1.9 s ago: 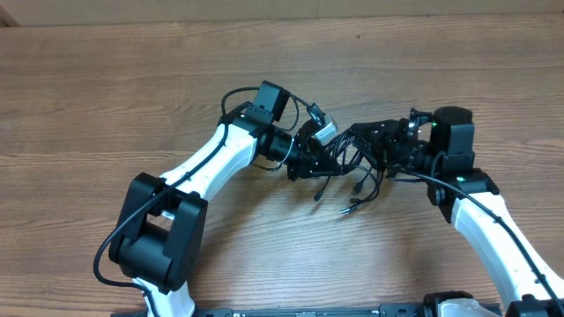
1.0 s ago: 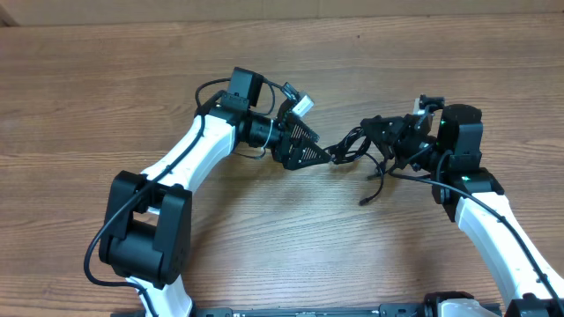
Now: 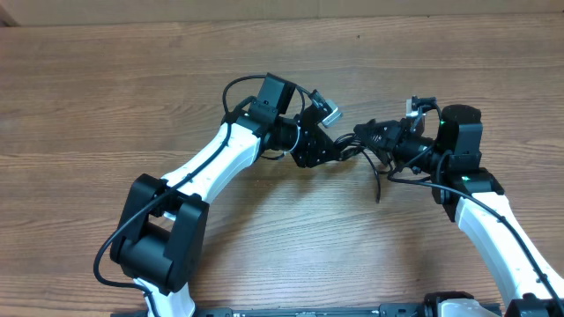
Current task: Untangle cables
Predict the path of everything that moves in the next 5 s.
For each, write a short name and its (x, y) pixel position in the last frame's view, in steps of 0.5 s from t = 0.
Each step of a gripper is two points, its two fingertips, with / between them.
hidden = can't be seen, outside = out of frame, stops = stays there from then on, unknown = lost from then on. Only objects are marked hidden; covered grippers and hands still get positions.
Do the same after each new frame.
tangled black cables: (360, 152) (362, 152) (363, 153) (359, 152) (340, 146) (292, 135) (310, 185) (312, 180) (318, 173) (322, 175) (325, 179)
robot's left gripper: (331, 145)/(338, 153) (329, 145)/(334, 152) (328, 134)/(340, 147) (329, 143)/(333, 147) (304, 137)/(304, 137) (257, 121)/(260, 121) (243, 129)/(260, 128) (256, 150)/(273, 148) (240, 158)/(257, 153) stops
robot's right gripper: (357, 129)/(357, 129) (360, 129)/(360, 129) (359, 130)/(359, 130) (356, 131)/(356, 131) (353, 133)/(353, 133) (308, 139)/(308, 139) (303, 144)/(303, 144) (313, 147)/(313, 147) (345, 117)/(345, 117) (394, 98)/(394, 99) (368, 126)/(385, 148)

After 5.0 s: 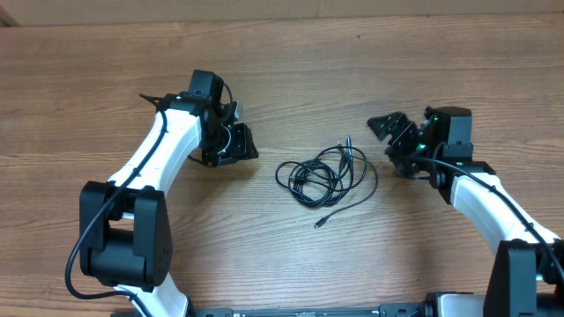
tangled black cables: (325, 179) (330, 177) (335, 175) (339, 174) (339, 177) (339, 177) (339, 177) (340, 175) (342, 170) stops
robot's left gripper: (238, 160)/(256, 155) (239, 158)/(256, 153) (242, 158)/(262, 155) (243, 155)/(262, 152) (242, 155)/(262, 151) (241, 153)/(262, 150) (240, 153)/(262, 150) (227, 158)/(252, 155) (193, 163)/(217, 154) stops
robot's right gripper: (368, 126)/(385, 148) (354, 176)/(359, 179) (372, 128)/(373, 128) (401, 139)/(404, 139) (377, 145)/(406, 152) (370, 173)/(401, 180) (363, 183)/(396, 185) (382, 175)/(417, 179) (393, 135)/(434, 140) (345, 147)/(380, 155) (287, 189)/(312, 177)

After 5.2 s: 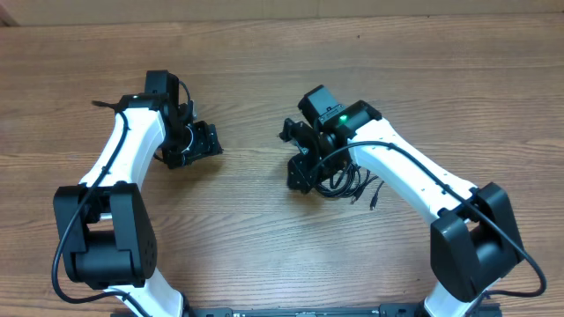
tangled black cables: (342, 170) (342, 170) (342, 170) (319, 162) (306, 160) (293, 157) (285, 159) (285, 162) (285, 162) (287, 168) (287, 171)
robot's left gripper: (193, 161)/(220, 152) (193, 161)/(220, 152) (203, 160)/(228, 150) (230, 157)/(253, 149) (241, 146)/(256, 139) (258, 131)/(268, 126) (257, 121)/(269, 108) (261, 123)/(270, 105) (262, 134)/(270, 116) (270, 131)/(274, 120) (282, 133)/(282, 133)
robot's right gripper: (292, 185)/(301, 179) (296, 188)/(312, 177) (311, 182)/(315, 179) (286, 139)/(286, 139) (278, 131)/(278, 131) (272, 125)/(272, 125) (265, 130)/(265, 130) (267, 135)/(267, 135) (267, 137)/(267, 137) (269, 145)/(269, 145) (269, 145)/(269, 145)

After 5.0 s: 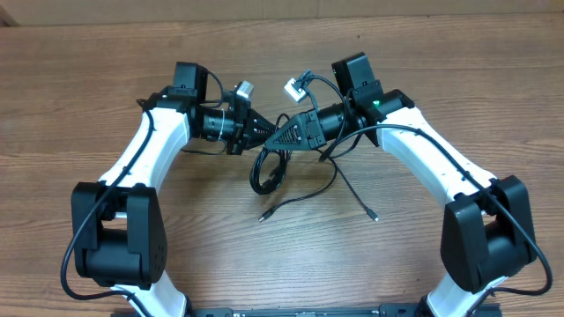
tangled black cables: (287, 171) (263, 188) (256, 184) (256, 184) (257, 185) (260, 187) (269, 188) (275, 188) stops
robot's left gripper: (282, 133)/(282, 133) (271, 131)/(272, 131) (245, 135)/(245, 135) (177, 166)/(191, 156) (163, 167)/(178, 155) (163, 165)/(178, 153) (180, 156)/(202, 141) (192, 152)/(215, 133) (190, 153)/(214, 133) stops
robot's right gripper: (269, 145)/(269, 145) (283, 144)/(291, 145) (285, 176)/(298, 175) (261, 199)/(270, 185) (255, 215)/(259, 200) (263, 212)/(263, 207) (265, 203)/(265, 203) (269, 188)/(272, 181) (263, 236)/(265, 223) (275, 229)/(281, 217) (324, 208)/(343, 196)

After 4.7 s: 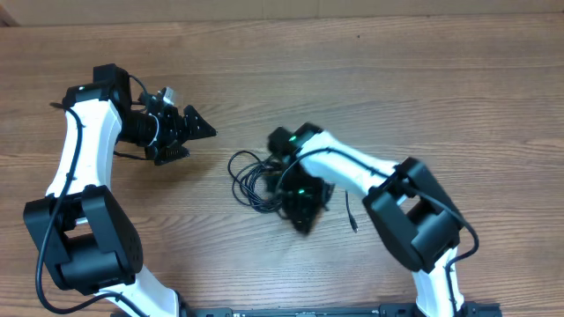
tangled black cables: (275, 186) (278, 185) (281, 184) (284, 183) (293, 173) (292, 160) (284, 158) (277, 162) (267, 164) (258, 166) (258, 166)
robot's left gripper: (189, 153)/(213, 133) (186, 154)/(212, 134) (186, 154)/(213, 133) (186, 153)/(213, 133) (201, 149)/(222, 126) (231, 132)/(240, 112) (258, 132)/(264, 126) (242, 148)/(242, 148) (230, 153)/(230, 153) (207, 156)/(208, 156) (201, 158)/(217, 152)
robot's right gripper: (305, 228)/(315, 215) (313, 204)/(335, 189) (264, 220)/(276, 195) (275, 213)/(275, 213) (261, 162)/(261, 162) (271, 130)/(271, 130) (267, 119)/(267, 119) (267, 117)/(267, 117) (309, 112)/(309, 112) (351, 103)/(353, 103) (337, 109)/(356, 108)

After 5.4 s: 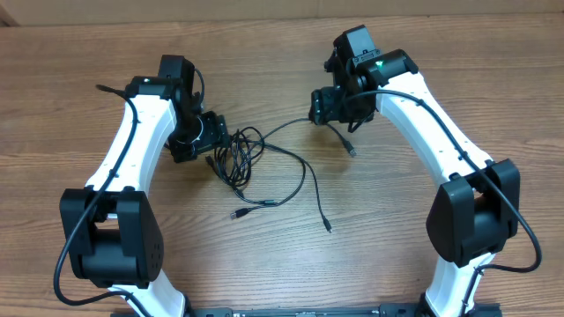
tangled black cables: (259, 166) (259, 166) (259, 166) (259, 166) (259, 166) (262, 164) (269, 159) (275, 155) (278, 154) (280, 153) (282, 152)
robot's left gripper: (198, 157)/(228, 145) (195, 156)/(233, 141) (197, 142)/(234, 125) (212, 148)/(239, 135) (220, 146)/(233, 140) (221, 146)/(232, 141) (227, 145)/(228, 145) (259, 122)/(259, 122) (263, 123)/(264, 123) stops
robot's right gripper: (313, 117)/(342, 115) (298, 122)/(327, 120) (288, 125)/(321, 123) (278, 125)/(310, 121) (278, 125)/(310, 121) (278, 125)/(310, 121) (278, 125)/(310, 122) (282, 126)/(300, 127) (292, 123)/(308, 122) (290, 114)/(306, 113) (285, 117)/(301, 115)

